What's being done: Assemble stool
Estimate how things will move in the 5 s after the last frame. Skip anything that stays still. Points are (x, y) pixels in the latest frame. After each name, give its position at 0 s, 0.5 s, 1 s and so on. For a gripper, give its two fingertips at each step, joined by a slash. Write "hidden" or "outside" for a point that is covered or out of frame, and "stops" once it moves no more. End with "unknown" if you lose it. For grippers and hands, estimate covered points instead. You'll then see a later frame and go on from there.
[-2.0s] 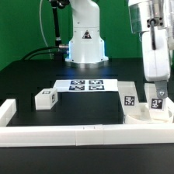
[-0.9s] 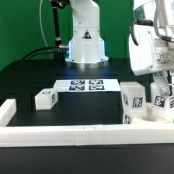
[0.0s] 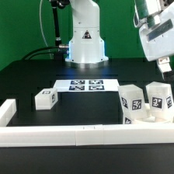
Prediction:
white tagged stool leg: (160, 102) (160, 102) (160, 102) (160, 102) (160, 102) (161, 102) (164, 102) (166, 102) (164, 102) (167, 103) (167, 104)
gripper: (170, 80)/outside (158, 82)/outside (148, 84)/outside (149, 83)/outside (151, 88)/(172, 84) (157, 95)/outside (160, 93)/outside (158, 92)/outside (156, 92)/(171, 94) (164, 90)/(167, 95) (170, 92)/(166, 97)

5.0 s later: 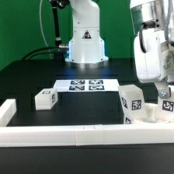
white tagged stool leg: (133, 103) (135, 98) (134, 99) (133, 103) (132, 104) stops
gripper: (170, 92)/(166, 97) outside/(168, 95) outside/(171, 95) outside (168, 80)/outside (156, 80)/outside (156, 82)/outside (162, 80)/outside (158, 86)/outside (163, 91)/(172, 87) (164, 97)/outside

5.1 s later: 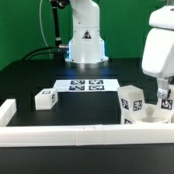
round white stool seat: (147, 119) (144, 113) (145, 113) (148, 116) (150, 119) stops
white tagged stool leg: (132, 104) (130, 91) (130, 90) (139, 92) (148, 95) stops
white tagged stool leg: (166, 104) (161, 102) (150, 103) (140, 104) (132, 104) stops
gripper: (165, 97)/outside (162, 95)/outside (141, 96)/(159, 98) (133, 96)/(149, 100) (127, 95)/(134, 99) (124, 88)/(138, 94) (112, 76)/(127, 78) (101, 76)/(119, 77) (53, 78)/(77, 79) (42, 83)/(71, 84) (27, 96)/(56, 95)

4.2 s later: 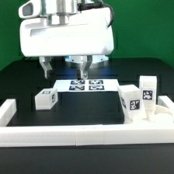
white tagged stool leg: (47, 98) (47, 98) (47, 98) (47, 98) (47, 98) (47, 98) (47, 98) (47, 98) (46, 95) (43, 87) (61, 68)
gripper: (52, 78)/(79, 79) (31, 91)/(60, 91) (28, 97)/(57, 96) (31, 98)/(59, 98) (31, 95)/(57, 94) (29, 95)/(55, 95) (34, 101)/(58, 102) (39, 101)/(51, 102) (39, 95)/(52, 96) (35, 84)/(49, 84) (57, 64)/(72, 64)

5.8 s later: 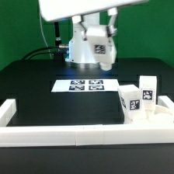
white tagged stool leg: (148, 95) (148, 95) (148, 95) (145, 95) (146, 95) (146, 95) (146, 95) (146, 95) (145, 95) (140, 94) (137, 93)
white tagged stool leg: (132, 104) (132, 104) (132, 104) (130, 104) (133, 104) (133, 104) (133, 104) (133, 104) (132, 104) (137, 105) (139, 105)
white tagged stool leg: (101, 47) (119, 53) (137, 60) (139, 63) (147, 68) (158, 76) (165, 88) (161, 92) (161, 93) (162, 95) (162, 96)
gripper: (88, 41)/(105, 38) (105, 37)/(122, 33) (134, 52)/(152, 48) (129, 53)/(147, 49) (136, 57)/(154, 53) (145, 66)/(162, 61) (154, 79)/(172, 75) (152, 82)/(169, 79) (151, 84)/(168, 80) (155, 87)/(172, 84) (154, 89)/(171, 86)

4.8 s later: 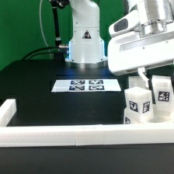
round white stool seat: (149, 118) (147, 118) (145, 117) (144, 117) (146, 117) (148, 118) (148, 118) (148, 118) (148, 118) (147, 118) (146, 118)
white tagged stool leg: (138, 94) (135, 93) (131, 93) (130, 92) (132, 93) (133, 93) stops
white tagged stool leg: (139, 105) (139, 105) (138, 105) (138, 105) (140, 105) (143, 106) (143, 106) (143, 106) (143, 106) (141, 106) (139, 106)
white tagged stool leg: (163, 97) (160, 96) (157, 95) (157, 95) (161, 94) (162, 95) (160, 95) (158, 95) stops
gripper: (154, 88)/(171, 85) (153, 90)/(170, 87) (147, 91)/outside (145, 91)/outside (154, 79)/outside (151, 80)/outside (138, 72)/(172, 68) (144, 76)/(172, 70) (151, 77)/(171, 69) (158, 88)/(163, 80) (158, 86)/(162, 82)

